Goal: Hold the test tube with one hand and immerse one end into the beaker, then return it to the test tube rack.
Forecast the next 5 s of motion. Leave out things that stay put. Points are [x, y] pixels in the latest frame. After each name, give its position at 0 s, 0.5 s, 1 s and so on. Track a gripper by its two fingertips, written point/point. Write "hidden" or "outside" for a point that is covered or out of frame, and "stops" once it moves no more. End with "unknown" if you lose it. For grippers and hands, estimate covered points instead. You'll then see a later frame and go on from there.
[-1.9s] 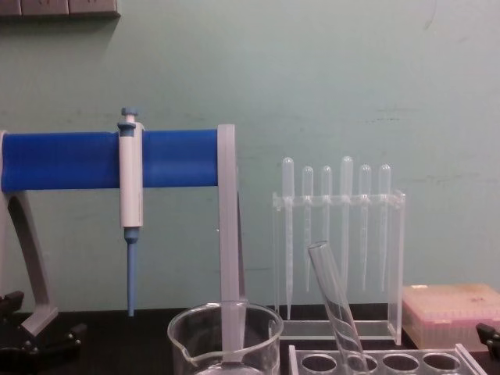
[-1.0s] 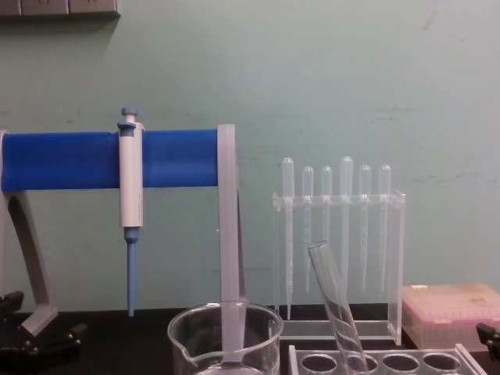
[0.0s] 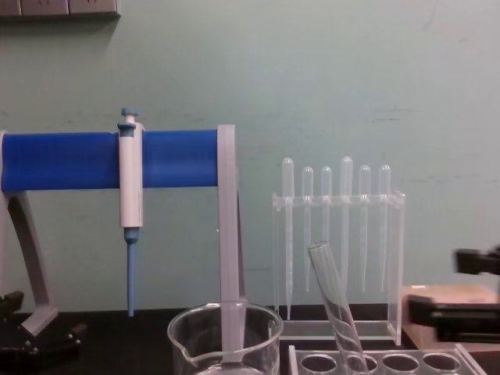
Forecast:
glass test tube: [346, 335] [346, 335] [346, 335] [346, 335] [359, 306] [373, 239] [372, 243] stops
robot's right gripper: [412, 312]/[457, 262] [330, 322]/[370, 272] [304, 314]/[343, 275] [305, 311]/[327, 288] [331, 259]/[342, 252] [350, 178]/[362, 175] [348, 182]/[360, 179] stops

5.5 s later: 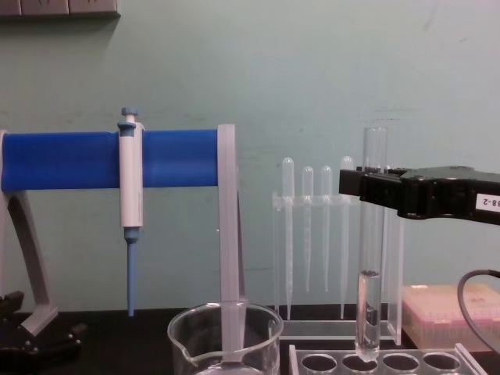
glass test tube: [372, 245] [372, 245] [372, 245] [368, 239] [333, 207] [247, 180] [236, 243] [224, 306] [224, 318] stops
robot's right gripper: [348, 184]/[360, 180] [348, 184]/[360, 180] [348, 184]/[360, 180] [348, 184]/[360, 180] [307, 133]/[319, 130] [208, 128]/[221, 125] [194, 221]/[208, 214] [192, 269]/[206, 260] [197, 268]/[211, 260] stops

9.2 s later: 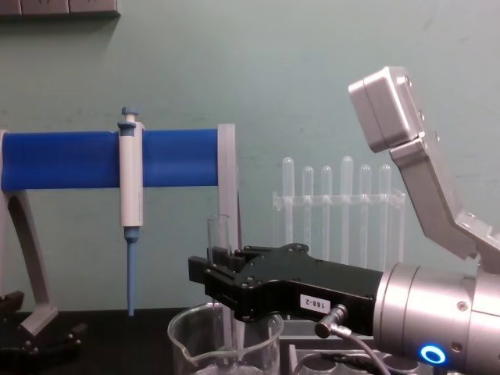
glass test tube: [224, 318] [224, 318] [224, 318] [224, 318] [224, 318] [224, 318] [224, 318] [224, 317] [233, 307] [284, 267] [334, 227]
robot's right gripper: [197, 268]/[210, 260] [197, 268]/[210, 260] [197, 268]/[210, 260] [197, 268]/[210, 260] [197, 268]/[210, 260] [197, 268]/[210, 260] [197, 268]/[210, 260] [197, 268]/[210, 260] [190, 245]/[204, 237] [189, 114]/[204, 108] [297, 102]/[311, 96]

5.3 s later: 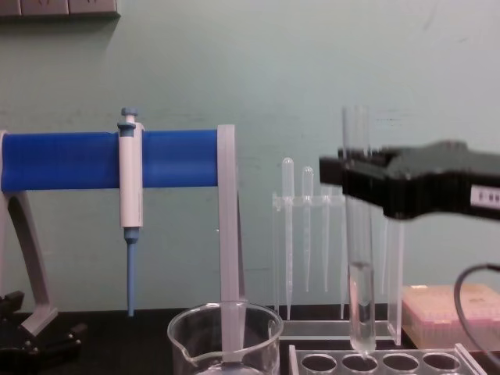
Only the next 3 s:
glass test tube: [359, 231] [359, 266] [366, 288] [358, 311] [349, 332] [346, 335] [346, 335]
robot's right gripper: [329, 175]/[343, 167] [329, 207]/[342, 199] [338, 234]/[350, 226] [323, 270]/[335, 261] [318, 294]/[330, 283] [349, 322]/[387, 288] outside

